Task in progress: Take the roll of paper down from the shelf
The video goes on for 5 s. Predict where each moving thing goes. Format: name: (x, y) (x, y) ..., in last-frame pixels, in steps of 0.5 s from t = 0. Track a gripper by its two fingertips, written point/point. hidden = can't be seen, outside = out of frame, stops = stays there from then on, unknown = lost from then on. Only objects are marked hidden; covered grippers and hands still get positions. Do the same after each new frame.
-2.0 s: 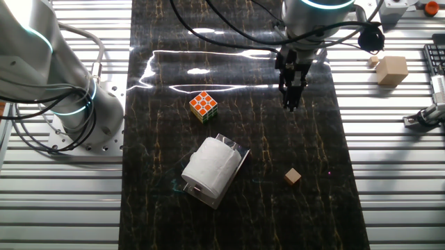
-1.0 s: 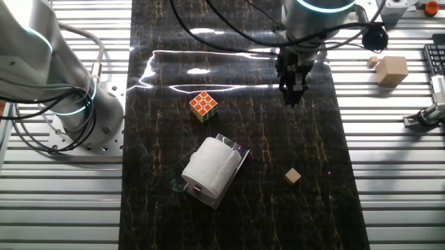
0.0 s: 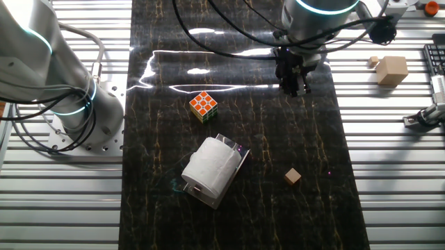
gripper: (283, 92)/(283, 92) (283, 91)/(283, 91) (283, 92)/(283, 92) (282, 92)/(282, 92) (282, 92)/(282, 92) (282, 92)/(282, 92) (278, 105)/(278, 105) (263, 123)/(269, 128) (243, 138)/(256, 151) (224, 143)/(241, 161) (211, 143)/(227, 161)

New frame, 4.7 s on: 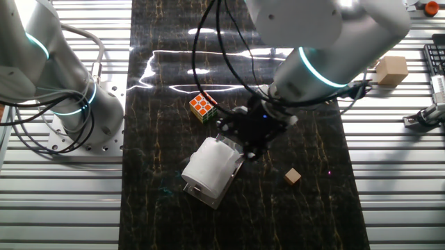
white paper roll: (211, 167) (211, 167) (211, 167) (211, 167) (211, 167) (211, 167) (211, 167) (211, 167) (211, 166) (215, 161) (224, 152)
gripper: (218, 143)/(235, 161) (206, 145)/(223, 162) (207, 146)/(225, 162) (205, 147)/(223, 163) (202, 144)/(226, 165) (204, 148)/(228, 168) (206, 152)/(225, 168) (208, 153)/(223, 167) (209, 152)/(221, 164) (214, 146)/(226, 158) (223, 139)/(234, 152)

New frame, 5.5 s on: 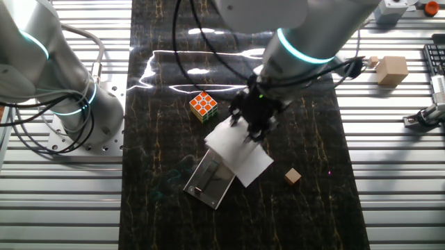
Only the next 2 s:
white paper roll: (233, 142) (244, 132) (253, 122) (261, 114) (264, 112)
gripper: (236, 127)/(246, 139) (246, 116)/(256, 129) (258, 104)/(265, 114) (262, 97)/(268, 107) (262, 95)/(271, 108)

